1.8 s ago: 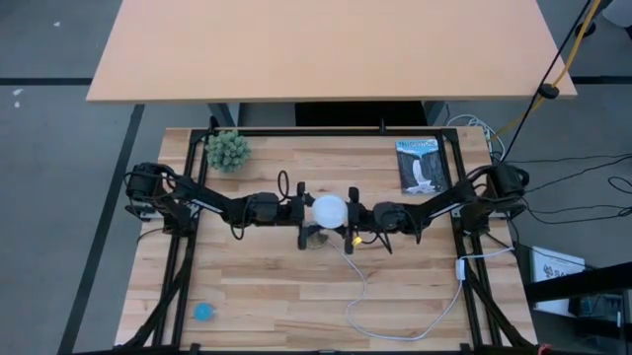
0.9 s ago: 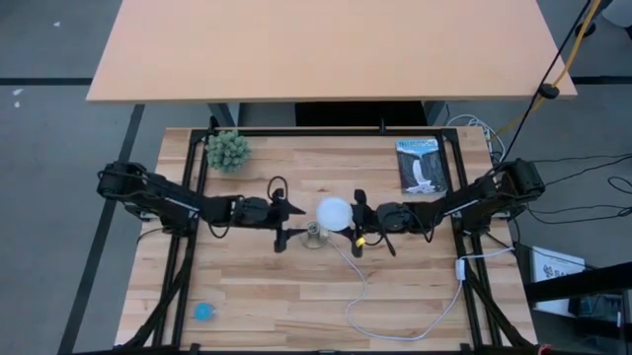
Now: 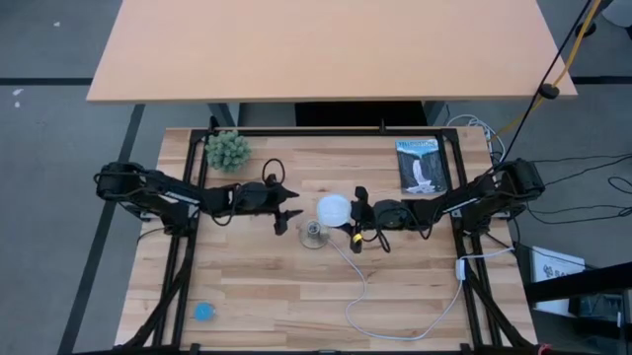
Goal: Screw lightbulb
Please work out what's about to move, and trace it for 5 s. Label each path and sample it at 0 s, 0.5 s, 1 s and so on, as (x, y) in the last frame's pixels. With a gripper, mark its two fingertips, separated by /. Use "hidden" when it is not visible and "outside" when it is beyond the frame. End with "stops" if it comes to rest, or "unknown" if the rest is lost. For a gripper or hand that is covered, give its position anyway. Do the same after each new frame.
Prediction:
round metal lamp socket with white cord: (313, 235) (313, 235) (315, 235) (321, 232) (326, 228) (331, 226) (333, 227) stops
robot's left gripper: (299, 196)/(303, 210) (299, 207)/(302, 221) (309, 220)/(312, 235) (325, 216)/(329, 230) (325, 216)/(329, 230) (326, 216)/(329, 230) (325, 214)/(329, 228) (326, 213)/(329, 228) (325, 204)/(328, 219) (328, 203)/(330, 219) (331, 204)/(332, 220)

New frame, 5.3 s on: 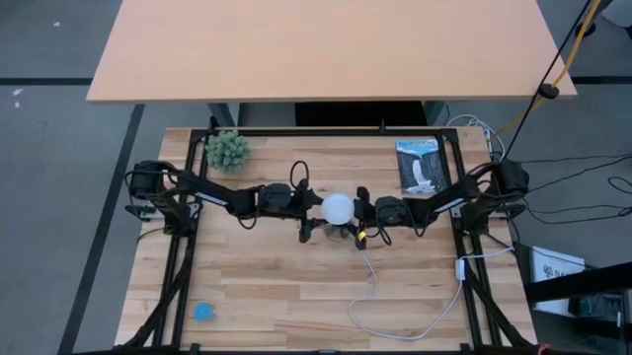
white lightbulb: (338, 209) (341, 209) (343, 205) (346, 200) (328, 201) (311, 203) (302, 213) (307, 222) hidden hidden hidden
robot's left gripper: (331, 204)/(332, 220) (332, 204)/(333, 220) (335, 203)/(336, 219) (334, 203)/(336, 219) (332, 204)/(334, 220) (325, 189)/(328, 204) (293, 189)/(298, 203) (291, 189)/(297, 203) (291, 187)/(297, 202) (294, 193)/(299, 207) (331, 201)/(333, 217)
robot's right gripper: (335, 225)/(336, 213) (340, 226)/(341, 212) (340, 227)/(342, 212) (341, 224)/(343, 210) (340, 225)/(342, 210) (340, 217)/(342, 203) (329, 219)/(331, 205) (310, 231)/(308, 218) (331, 206)/(330, 197) (354, 201)/(356, 192) (347, 209)/(349, 200)

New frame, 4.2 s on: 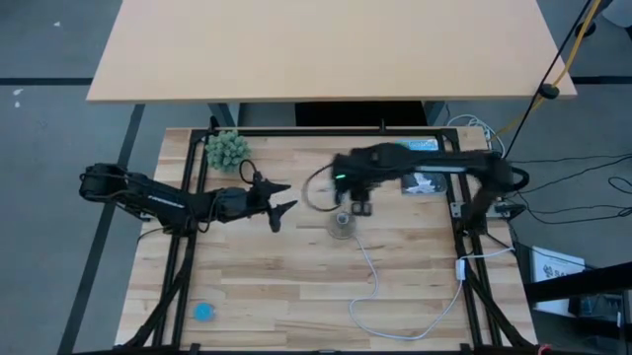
robot's left gripper: (291, 187)/(298, 201) (308, 200)/(311, 215) (333, 196)/(334, 212) (334, 201)/(334, 217) (334, 202)/(334, 218) (334, 203)/(335, 219) (334, 200)/(335, 216) (333, 201)/(334, 217) stops
robot's right gripper: (354, 193)/(355, 183) (360, 207)/(361, 199) (342, 213)/(344, 204) (336, 223)/(338, 211) (343, 220)/(346, 208) (344, 220)/(346, 208) (346, 218)/(349, 206) (346, 220)/(348, 208) (346, 218)/(348, 206) stops

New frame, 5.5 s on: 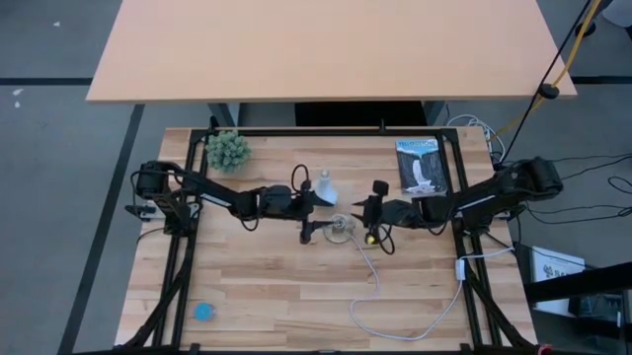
white lightbulb: (326, 190) (321, 189) (317, 187) (315, 184) (325, 176) (342, 172) (347, 186) (352, 202) (357, 219) (387, 223) (405, 209)
robot's left gripper: (333, 204)/(333, 221) (306, 184)/(311, 198) (292, 183)/(299, 195) stops
robot's right gripper: (351, 213)/(353, 205) (346, 195)/(349, 188) (324, 184)/(329, 175) (310, 179)/(317, 167) (314, 173)/(316, 169) (339, 162)/(342, 157) (364, 202)/(366, 199) (363, 220)/(365, 216) (373, 220)/(375, 216) (380, 204)/(380, 202) (393, 206)/(395, 204)

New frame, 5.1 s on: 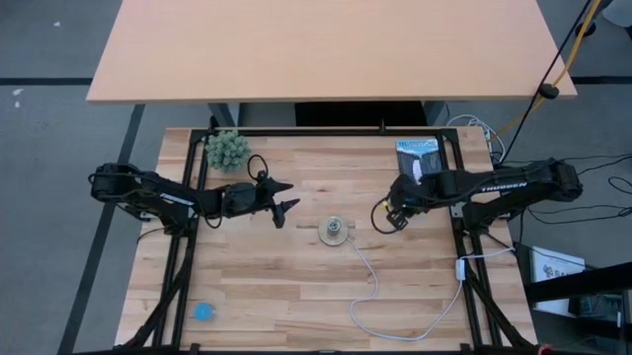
white lightbulb: (407, 205) (407, 202) (407, 203) (400, 194) (400, 194) (373, 192) (347, 190) (343, 174) (339, 157) (332, 148) (326, 145)
robot's right gripper: (400, 206)/(402, 205) (411, 223)/(413, 222) (419, 219)/(421, 218) (397, 227)/(398, 226) (408, 209)/(410, 208) (397, 223)/(399, 222) (376, 206)/(377, 205) (359, 177)/(363, 171) (346, 171)/(352, 156) (338, 159)/(343, 147) (330, 161)/(337, 150)

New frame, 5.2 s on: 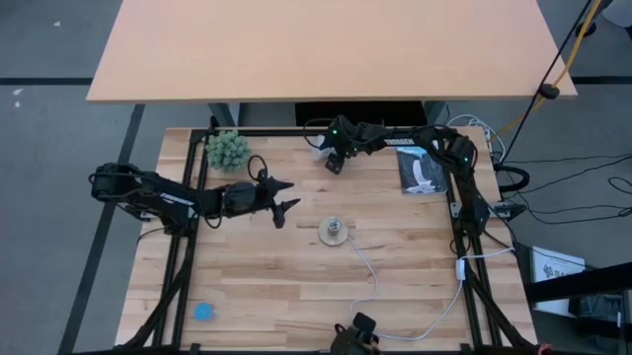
white lightbulb: (324, 146) (342, 152) (363, 177) (347, 192) (335, 206) (332, 213) stops
robot's left gripper: (294, 185)/(300, 199) (295, 184)/(301, 198) (299, 191)/(303, 206) (316, 198)/(319, 213) (333, 209)/(333, 225) (334, 210)/(333, 226) (333, 212)/(332, 228) stops
robot's right gripper: (331, 159)/(337, 150) (351, 167)/(354, 162) (366, 193)/(370, 189) (347, 210)/(349, 204) (333, 223)/(335, 214) (325, 227)/(327, 216) (330, 229)/(333, 218) (331, 228)/(334, 217) (335, 226)/(338, 215) stops

